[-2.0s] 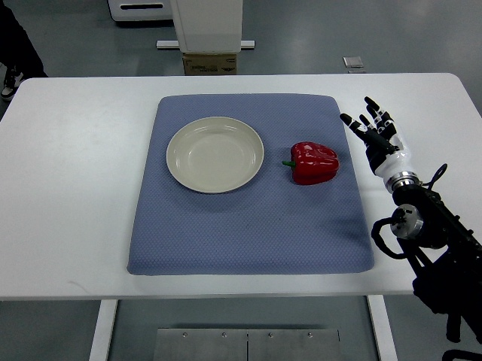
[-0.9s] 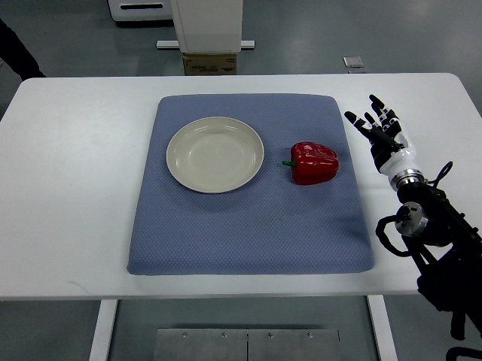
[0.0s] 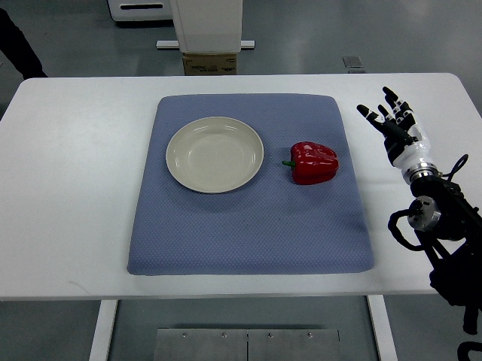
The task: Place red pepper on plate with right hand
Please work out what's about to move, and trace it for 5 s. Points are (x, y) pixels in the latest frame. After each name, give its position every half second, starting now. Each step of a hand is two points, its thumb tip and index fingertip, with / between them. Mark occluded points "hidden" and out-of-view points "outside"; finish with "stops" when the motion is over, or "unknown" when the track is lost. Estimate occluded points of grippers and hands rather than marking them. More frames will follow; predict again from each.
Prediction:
right robot hand: (358, 106)/(384, 88) (364, 100)/(391, 82) (360, 100)/(386, 80) (358, 103)/(383, 79) (341, 124)/(362, 89) (327, 141)/(339, 97) (311, 160)/(312, 110) (303, 174)/(298, 124) (303, 179)/(299, 134) (301, 178)/(297, 137) (300, 170)/(297, 134)

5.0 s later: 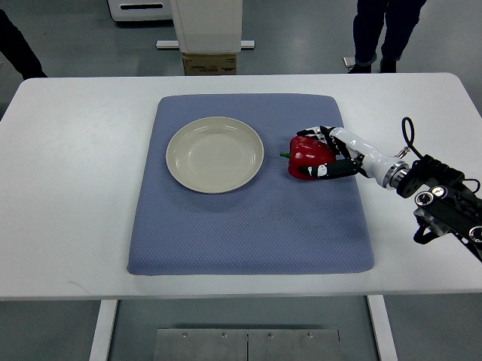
red bell pepper: (311, 158) (295, 129) (268, 135) (241, 141) (233, 143) (223, 148) (221, 158) (221, 165) stops
right robot hand: (300, 170)/(297, 134) (283, 142)/(284, 104) (255, 147)/(256, 111) (226, 153)/(227, 117) (219, 155)/(220, 120) (210, 160)/(209, 124) (210, 170)/(207, 128) (212, 158)/(210, 113) (236, 137)/(241, 95) (276, 120)/(290, 87) (316, 103)/(339, 79)

